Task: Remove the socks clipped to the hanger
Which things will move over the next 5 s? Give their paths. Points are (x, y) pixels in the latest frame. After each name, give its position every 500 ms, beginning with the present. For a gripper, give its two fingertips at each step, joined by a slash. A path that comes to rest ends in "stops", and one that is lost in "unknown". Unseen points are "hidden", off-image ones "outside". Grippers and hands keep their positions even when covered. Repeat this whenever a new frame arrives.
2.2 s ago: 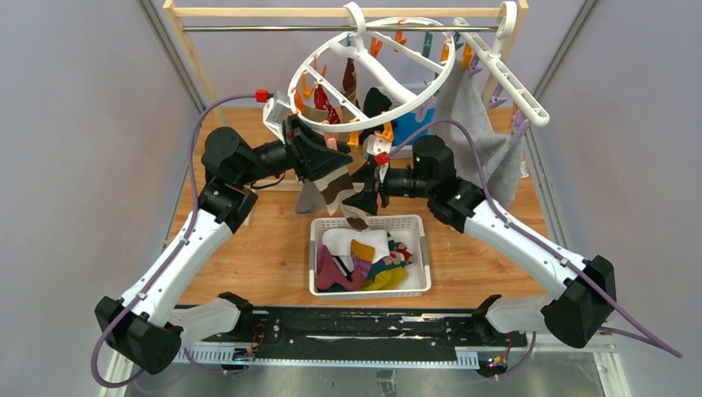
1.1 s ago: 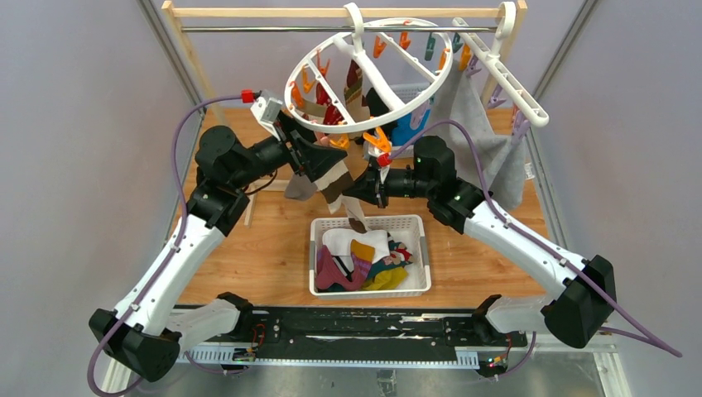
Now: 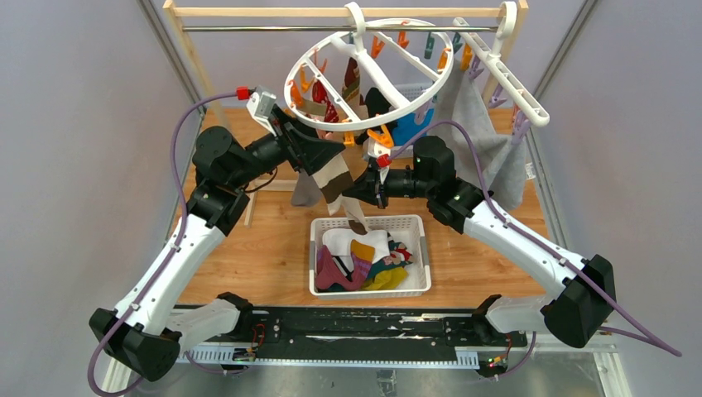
brown and beige striped sock: (337, 185) (336, 184) (341, 200) (377, 230) (389, 261) stops
grey sock with striped cuff: (305, 174) (303, 172) (302, 166) (304, 172) (305, 173) (304, 171) (305, 172) (316, 172) (333, 181) (328, 192) (332, 191)
brown and beige striped sock: (314, 118) (311, 116) (313, 111) (311, 116) (310, 120) (309, 120) (309, 121) (307, 141) (306, 178) (307, 174) (308, 167)
red Christmas sock: (326, 104) (327, 102) (332, 96) (325, 103) (324, 105) (324, 105) (324, 105) (320, 109) (305, 119) stops
tan sock with olive stripes: (352, 94) (354, 94) (358, 94) (354, 97) (348, 97) (352, 97) (351, 97) (345, 100) (328, 109) stops
robot's left gripper: (331, 129)/(344, 142) (328, 126)/(339, 135) (329, 127)/(334, 131) (330, 139)/(338, 154) (311, 150)/(327, 183) (266, 142)/(297, 168) (288, 124)/(312, 137) (315, 126)/(321, 131) (332, 143)/(336, 148) (337, 151)/(339, 157) (337, 153)/(339, 158)
robot's right gripper: (342, 193)/(342, 192) (342, 193)/(342, 192) (345, 202)/(346, 201) (372, 222)/(372, 220) (393, 255)/(391, 232) (390, 252)/(389, 227) (387, 251)/(386, 226) (377, 247)/(378, 223) (359, 207)/(366, 183) (343, 194)/(347, 171) (337, 188)/(337, 186)

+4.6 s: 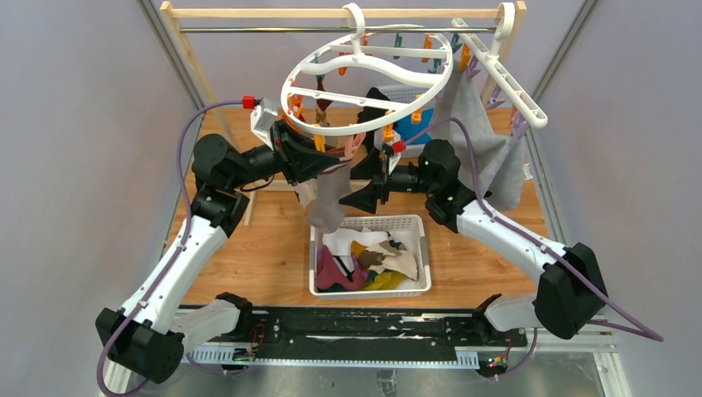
grey sock with striped cuff: (328, 193) (333, 191) (336, 189) (333, 187) (337, 191) (356, 222) (371, 237) (381, 247) stops
brown and beige striped sock: (307, 173) (308, 165) (310, 158) (309, 159) (305, 163) (303, 154) (303, 157) (304, 160) (306, 161) (303, 152) (300, 142)
red Christmas sock: (301, 123) (301, 119) (304, 116) (308, 116) (305, 115) (306, 110) (306, 112) (306, 114) (304, 116) (305, 113) (316, 109)
tan sock with olive stripes: (324, 114) (328, 110) (333, 106) (333, 107) (331, 107) (335, 102) (332, 105) (329, 108) (327, 111) (331, 111) (346, 105)
robot's left gripper: (337, 152)/(339, 157) (336, 153)/(338, 159) (322, 135)/(335, 157) (310, 125)/(325, 141) (313, 122)/(318, 129) (312, 123)/(314, 126) (312, 126)/(316, 132) (312, 128)/(315, 134) (313, 135)/(318, 144) (317, 155)/(323, 173) (268, 144)/(294, 163)
robot's right gripper: (339, 199)/(342, 177) (337, 187)/(337, 186) (338, 186)/(338, 185) (338, 187)/(338, 186) (339, 189)/(339, 188) (353, 205)/(353, 204) (380, 228)/(380, 227) (408, 246)/(409, 235) (405, 241)/(408, 211) (403, 242)/(405, 213) (400, 242)/(402, 213)

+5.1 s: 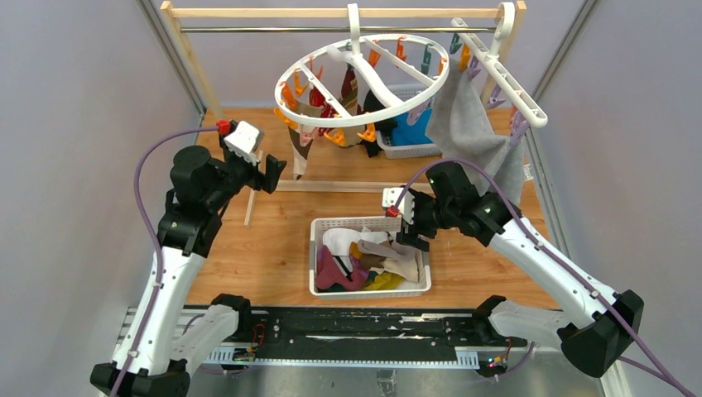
brown and beige striped sock: (302, 143) (302, 123) (313, 115) (314, 115) (311, 118) (305, 129) (299, 170) (308, 163) (309, 152) (306, 145) (308, 154)
red Christmas sock: (321, 109) (335, 101) (343, 100) (344, 99) (342, 99) (333, 109) (301, 128) (300, 121) (307, 113) (312, 109) (305, 122)
tan sock with olive stripes: (350, 103) (368, 111) (374, 111) (376, 111) (375, 111) (366, 112) (329, 114) (328, 116) (335, 113) (339, 108) (333, 112)
robot's left gripper: (258, 142)/(286, 160) (270, 127)/(295, 140) (274, 125)/(297, 140) (261, 130)/(288, 148) (273, 103)/(294, 119) (303, 120)/(309, 128) (347, 147)/(351, 157) (345, 172)/(351, 212) (269, 153)/(295, 181) (273, 115)/(298, 136) (288, 92)/(303, 103)

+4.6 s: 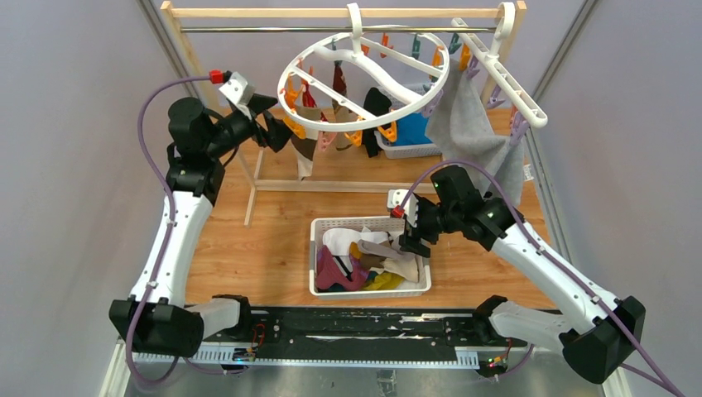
brown and beige striped sock: (306, 144) (309, 158) (312, 172) (320, 177) (331, 179) (330, 179) (329, 174) (330, 178) (335, 177) stops
red Christmas sock: (313, 109) (303, 128) (293, 146) (291, 150) (297, 149) (304, 141) (303, 144) (307, 151) (305, 159) stops
tan sock with olive stripes: (341, 107) (330, 114) (319, 120) (319, 122) (321, 125) (322, 125) (322, 125) hidden hidden hidden hidden
robot's left gripper: (277, 101)/(301, 121) (295, 96)/(306, 106) (309, 115)/(316, 124) (322, 129)/(330, 139) (337, 133)/(345, 141) (338, 131)/(346, 139) (339, 130)/(348, 139) (338, 128)/(350, 140) (321, 119)/(338, 137) (329, 121)/(342, 134) (334, 125)/(338, 129)
robot's right gripper: (401, 248)/(403, 219) (397, 247)/(399, 219) (389, 241)/(391, 212) (356, 208)/(361, 180) (343, 189)/(347, 167) (339, 178)/(344, 161) (330, 175)/(333, 163) (329, 163)/(330, 162) (340, 162)/(340, 161) stops

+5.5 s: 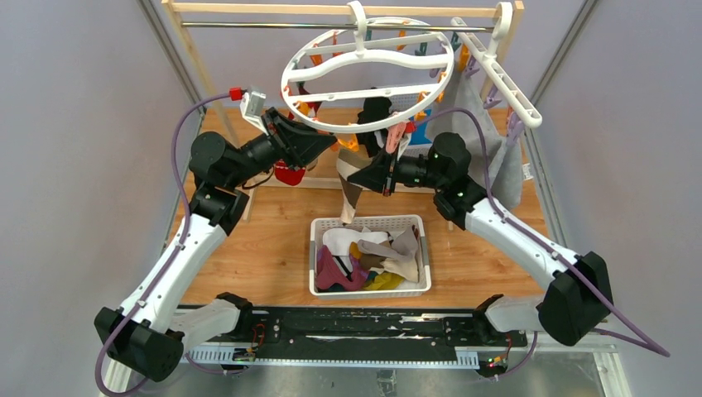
brown and beige striped sock: (352, 183) (364, 218) (373, 244) (380, 255) (383, 260) stops
red Christmas sock: (293, 151) (295, 144) (297, 138) (298, 133) (300, 132) (302, 130) (304, 126) (309, 130) (310, 143) (307, 159) (331, 173)
tan sock with olive stripes: (311, 132) (314, 128) (317, 125) (319, 123) (318, 122) (321, 121) (327, 120) (332, 124) (333, 128) (308, 131) (303, 147)
robot's left gripper: (332, 131)/(335, 135) (324, 137)/(339, 160) (284, 140)/(311, 171) (255, 140)/(287, 165) (248, 129)/(283, 149) (256, 129)/(287, 144) (269, 102)/(297, 113) (288, 83)/(313, 99) (290, 82)/(316, 103) (302, 99)/(325, 124) (322, 118)/(338, 144)
robot's right gripper: (348, 177)/(348, 176) (371, 222)/(371, 221) (366, 246)/(366, 242) (383, 266)/(381, 245) (388, 250)/(390, 221) (386, 250)/(389, 221) (387, 250)/(391, 220) (388, 251)/(391, 222) (388, 251)/(392, 222) (386, 251)/(389, 222) (366, 222)/(373, 192)

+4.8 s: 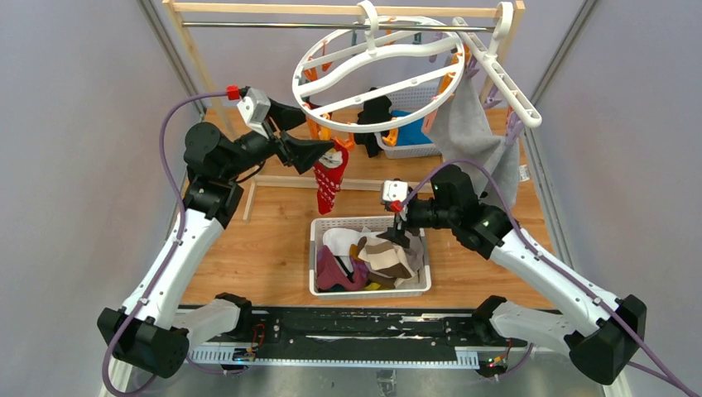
red Christmas sock: (330, 177) (331, 167) (333, 180) (337, 180) (338, 179) (339, 177) (341, 181) (344, 192) (352, 211) (359, 242) (355, 252)
tan sock with olive stripes: (306, 141) (296, 158) (303, 154) (302, 160) (304, 158) (306, 157) (308, 154) (312, 151) (317, 151) (313, 159) (313, 164)
robot's left gripper: (315, 114)/(334, 141) (327, 123)/(341, 147) (333, 128)/(346, 151) (333, 132)/(346, 156) (321, 124)/(334, 144) (325, 117)/(332, 127) (324, 116)/(330, 121) (324, 118)/(325, 119) (322, 118)/(323, 120) (322, 122)/(325, 126) (325, 130)/(329, 137)
robot's right gripper: (377, 234)/(381, 204) (343, 201)/(351, 175) (335, 186)/(341, 167) (341, 173)/(341, 172) (345, 176)/(345, 175) (345, 177)/(345, 177) (344, 178)/(344, 177) (345, 183)/(345, 182) (355, 203)/(356, 202) (360, 246)/(360, 245) (367, 257)/(366, 231)

